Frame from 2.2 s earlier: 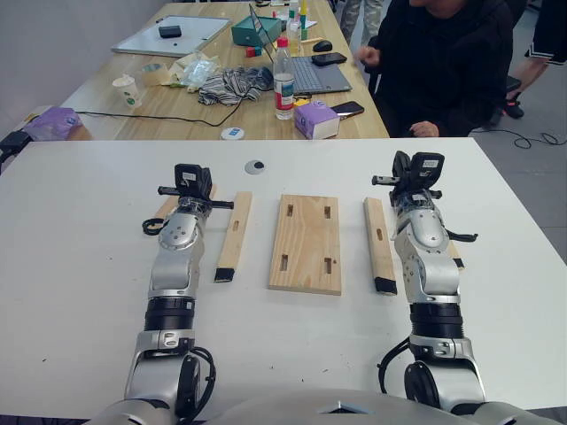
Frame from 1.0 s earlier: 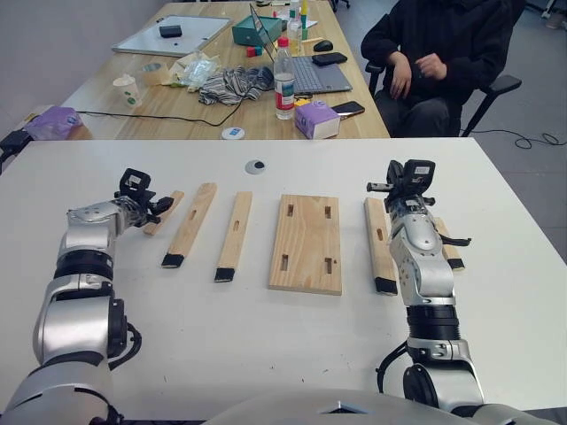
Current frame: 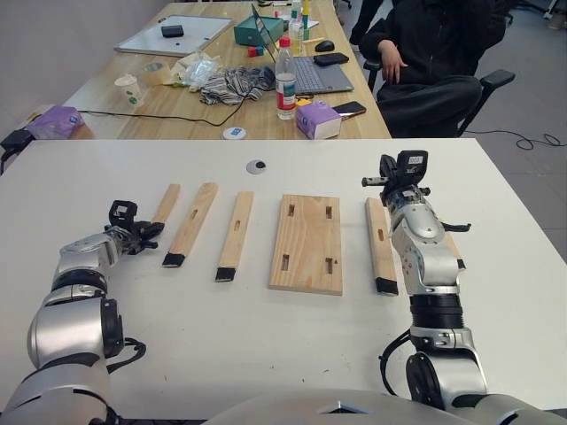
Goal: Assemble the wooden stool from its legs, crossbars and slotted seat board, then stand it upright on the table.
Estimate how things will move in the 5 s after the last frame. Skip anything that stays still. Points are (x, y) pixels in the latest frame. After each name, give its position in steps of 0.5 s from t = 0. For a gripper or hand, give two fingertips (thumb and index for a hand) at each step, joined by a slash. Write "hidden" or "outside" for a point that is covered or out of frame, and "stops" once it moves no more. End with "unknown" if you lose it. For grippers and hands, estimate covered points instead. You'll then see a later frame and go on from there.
short plain wooden crossbar: (163, 209) (293, 95) (315, 135) (335, 138) (391, 167) (407, 205) (404, 214) (401, 223) (402, 228) (403, 232) (408, 233)
wooden leg with black tip: (380, 246) (380, 246) (380, 246) (380, 246) (380, 246) (381, 247) (384, 252) (387, 258) (387, 261) (387, 265) (393, 265)
left gripper: (147, 224)/(164, 226) (268, 116)/(281, 129) (292, 149)/(303, 162) (287, 160)/(299, 173) (262, 199)/(280, 211) (256, 196)/(274, 208) (250, 192)/(268, 203) (245, 189)/(263, 198) (244, 188)/(262, 197) stops
right gripper: (384, 156)/(396, 159) (324, 121)/(336, 118) (336, 95)/(346, 91) (349, 113)/(361, 109) (402, 151)/(414, 146) (416, 188)/(428, 185) (411, 197)/(424, 196) (405, 205)/(421, 207) (406, 210)/(422, 212) (408, 215)/(423, 218) (403, 231)/(421, 233)
hand on the left: (407, 66)/(397, 82) (409, 58)/(403, 72) (417, 55)/(419, 65) (417, 83)/(411, 91) (418, 83)/(413, 92) (418, 83)/(413, 92) (418, 84)/(413, 94) (418, 85)/(413, 95) (417, 87)/(412, 97) stops
hand on the right: outside outside (459, 65)/(457, 73) (452, 73)/(447, 77) (452, 73)/(447, 77) (452, 74)/(447, 77) (452, 75)/(447, 78) (452, 76)/(447, 80) outside outside outside

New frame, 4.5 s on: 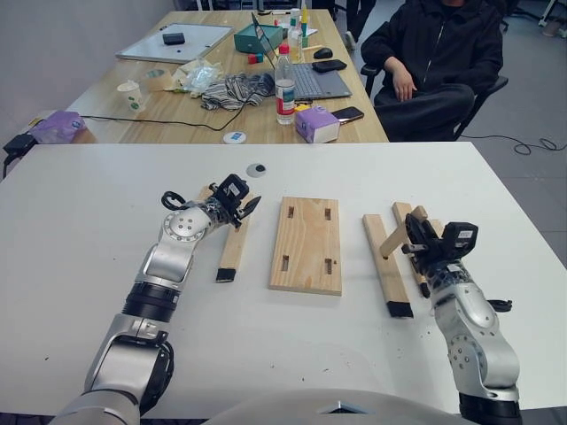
short plain wooden crossbar: (403, 232) (408, 233) (412, 235) (414, 235) (413, 235) (413, 235) (413, 237) (413, 237) (406, 233) (384, 214) (383, 112)
wooden leg with black tip: (387, 265) (393, 265) (398, 265) (402, 265) (404, 265) (404, 265) (404, 265) (404, 265) (397, 260) (370, 239) (320, 141)
wooden leg with black tip: (419, 248) (422, 248) (426, 249) (428, 249) (428, 249) (428, 249) (428, 249) (428, 249) (424, 246) (415, 235) (417, 235)
black smartphone: (330, 66) (330, 66) (330, 66) (330, 65) (376, 58) (455, 50) (473, 47) stops
left gripper: (243, 187)/(261, 197) (242, 184)/(261, 193) (241, 181)/(260, 190) (242, 180)/(261, 189) (245, 181)/(263, 190) (247, 182)/(265, 190) (245, 182)/(264, 190) (242, 188)/(261, 195) (243, 190)/(262, 197) (235, 177)/(255, 184) (265, 127)/(289, 137)
right gripper: (408, 215)/(423, 218) (403, 231)/(421, 233) (398, 248)/(418, 248) (397, 246)/(421, 245) (415, 180)/(439, 179) (426, 133)/(439, 132) (420, 186)/(431, 185) (440, 231)/(454, 227) (395, 298)/(421, 293) (374, 267)/(398, 263) (347, 207)/(368, 199)
hand on the left: (416, 89)/(410, 99) (416, 90)/(411, 100) (416, 91)/(411, 101) (415, 81)/(411, 91) (423, 56)/(422, 67) (447, 45)/(450, 55) (459, 55)/(463, 66) (453, 73)/(456, 82) stops
hand on the right: outside outside outside (426, 91)/(420, 95) (436, 75)/(426, 79) (459, 53)/(448, 58) (475, 48)/(464, 56) (471, 50)/(456, 59) stops

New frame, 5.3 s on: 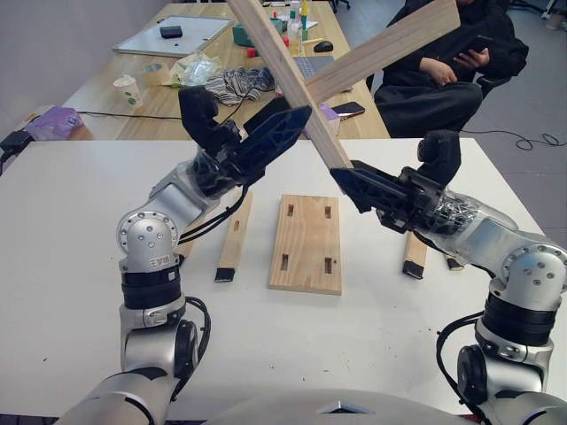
short plain wooden crossbar: (383, 51) (367, 81) (353, 75) (299, 130) (306, 203) (305, 201) (300, 214) (311, 228) (328, 221) stops
wooden leg with black tip: (290, 81) (276, 115) (263, 113) (243, 151) (261, 207) (260, 209) (254, 216) (265, 221) (285, 219) stops
slotted wooden seat board: (307, 244) (307, 244) (307, 244) (307, 244) (307, 244) (307, 244) (306, 244) (304, 241) (315, 234) stops
left gripper: (283, 97)/(310, 108) (291, 106)/(308, 112) (283, 104)/(296, 107) (257, 138)/(266, 146) (275, 195)/(282, 210) (274, 197)/(280, 211) (271, 208)/(274, 227) (283, 216)/(284, 236) (299, 213)/(304, 232) (231, 198)/(248, 216) (222, 175)/(242, 190)
right gripper: (330, 171)/(351, 161) (326, 198)/(346, 183) (323, 197)/(343, 181) (330, 266)/(347, 237) (343, 266)/(360, 238) (345, 272)/(360, 243) (344, 273)/(359, 243) (340, 268)/(357, 240) (340, 251)/(361, 225) (405, 158)/(448, 146) (427, 123)/(479, 117)

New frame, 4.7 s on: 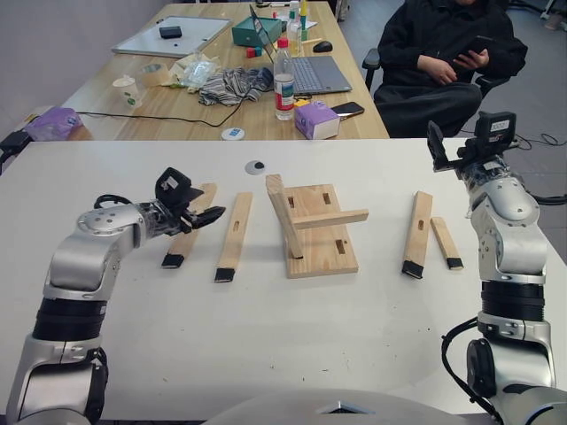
wooden leg with black tip: (190, 225) hidden hidden hidden (190, 225) (191, 225) (188, 227) (220, 175) (275, 85) (306, 37) (320, 17)
black smartphone: (473, 48) (480, 44) (488, 40) (495, 35) (501, 32) (498, 36) (498, 35) hidden hidden hidden (501, 32)
left gripper: (204, 191)/(225, 209) (235, 165)/(254, 177) (266, 139)/(282, 145) (297, 112)/(311, 113) (179, 185)/(196, 184) (176, 225)/(196, 225) (178, 231)/(198, 233) (212, 171)/(236, 178) (269, 68)/(298, 83) (290, 29)/(314, 53) (285, 32)/(301, 65)
right gripper: (431, 121)/(483, 115) (425, 125)/(476, 118) (419, 128)/(470, 122) (414, 132)/(463, 125) (417, 135)/(465, 128) (414, 140)/(462, 133) (412, 141)/(460, 134) outside outside outside outside
hand on the right: (470, 51)/(455, 60) (477, 47)/(460, 56) (484, 42)/(466, 53) (492, 38)/(472, 49) (500, 34)/(480, 46) (496, 38)/(477, 49) (496, 37)/(476, 48) outside outside outside (500, 35)/(479, 46)

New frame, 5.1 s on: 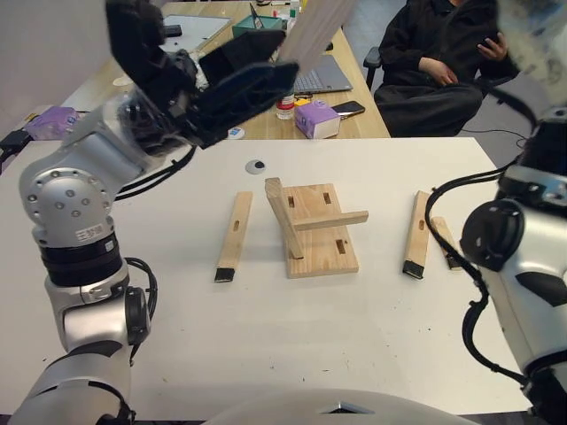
short plain wooden crossbar: (330, 220) (330, 220) (330, 220) (330, 220) (311, 217) (293, 214) (295, 212) (303, 211) (310, 209) (304, 217) (292, 220)
wooden leg with black tip: (284, 219) (284, 219) (284, 219) (283, 219) (264, 216) (246, 213) (250, 212) (259, 211) (268, 210) (260, 215) (247, 214)
wooden leg with black tip: (323, 13) (395, 81) (396, 169) (386, 196) (373, 199) (360, 202) (358, 201) (358, 198) (359, 195) (351, 207) (338, 214)
slotted wooden seat board: (317, 231) (317, 231) (317, 231) (317, 231) (302, 228) (287, 225) (290, 225) (296, 224) (303, 224) (299, 228) (292, 229)
left gripper: (284, 33)/(299, 67) (226, 2)/(241, 12) (222, 50)/(243, 55) (200, 9)/(214, 8) (205, 17)/(218, 16) (211, 26)/(222, 24) (225, 46)/(237, 44) (243, 69)/(254, 67) (260, 93)/(270, 89) (293, 100)/(304, 97) (277, 84)/(289, 81)
right gripper: outside (376, 69)/(396, 49) (391, 146)/(402, 138) (386, 172)/(391, 165) (373, 186)/(375, 174) (360, 200)/(360, 184) (359, 203)/(357, 185) (359, 203)/(357, 183) (360, 203)/(357, 181) (356, 215)/(352, 193) (350, 218)/(347, 199)
hand on the left: (454, 73)/(457, 81) outside (454, 73)/(457, 81) (452, 73)/(455, 82) (452, 73)/(455, 82) (452, 72)/(455, 81) (452, 72)/(455, 81) (452, 73)/(455, 82) (453, 74)/(455, 83) (466, 51)/(471, 61) (468, 48)/(473, 58)
hand on the right: (500, 35)/(479, 46) outside (500, 35)/(479, 46) (498, 35)/(478, 47) (497, 34)/(478, 46) (497, 34)/(478, 45) (497, 34)/(478, 46) (498, 35)/(478, 47) (498, 36)/(478, 48) (490, 40)/(475, 48) (489, 41)/(475, 48)

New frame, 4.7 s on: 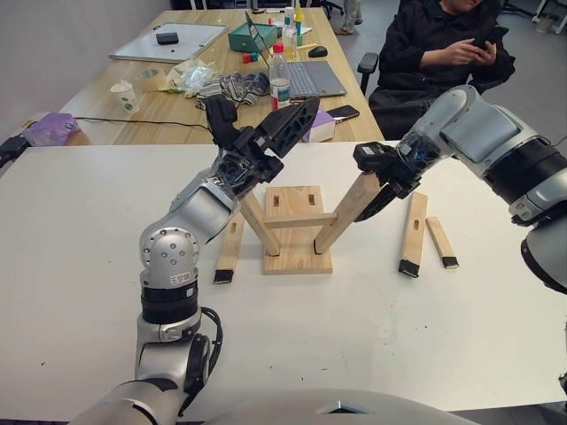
short plain wooden crossbar: (300, 220) (287, 219) (274, 218) (269, 216) (277, 213) (279, 212) (277, 220) (274, 222) (270, 221) (270, 206) (272, 182)
wooden leg with black tip: (255, 217) (242, 212) (229, 207) (225, 204) (233, 204) (235, 202) (235, 207) (233, 206) (230, 202) (240, 184) (259, 156)
wooden leg with black tip: (347, 213) (333, 214) (318, 215) (312, 213) (319, 207) (321, 208) (319, 218) (314, 221) (309, 223) (297, 214) (281, 198)
wooden leg with black tip: (234, 236) (233, 236) (232, 236) (231, 236) (231, 236) (231, 236) (231, 236) (232, 236) (232, 236) (223, 231) (209, 224)
slotted wooden seat board: (297, 229) (290, 229) (282, 228) (280, 226) (284, 224) (288, 223) (290, 227) (288, 229) (287, 230) (295, 225) (311, 214)
black smartphone: (489, 39) (493, 37) (498, 34) (501, 34) (503, 36) hidden (498, 46) (500, 42) (503, 37) stops
left gripper: (307, 101)/(319, 98) (257, 72)/(269, 69) (207, 43)/(219, 40) (188, 72)/(200, 70) (218, 188)/(230, 190) outside (235, 76)/(248, 71) (241, 135)/(253, 134) (249, 209)/(258, 212) (240, 220)/(249, 226) (220, 190)/(229, 196)
right gripper: (354, 220)/(350, 199) (347, 216)/(346, 199) (340, 211)/(341, 198) (337, 202)/(342, 193) (341, 187)/(352, 184) outside (293, 137)/(305, 137) (292, 166)/(302, 164) (291, 202)/(298, 198) (302, 169)/(310, 164) (321, 90)/(331, 84)
hand on the left: (473, 40)/(478, 50) (465, 54)/(469, 64) (457, 68)/(460, 77) (452, 76)/(455, 85) (452, 77)/(455, 86) (450, 73)/(453, 82) (449, 82)/(452, 91) (450, 82)/(453, 91) (452, 78)/(455, 87) stops
hand on the right: (486, 42)/(473, 49) (491, 40)/(475, 48) (495, 37)/(478, 47) (499, 36)/(480, 46) (500, 38)/(483, 48) outside (495, 48)/(478, 57) (497, 44)/(480, 53) (500, 40)/(483, 49) stops

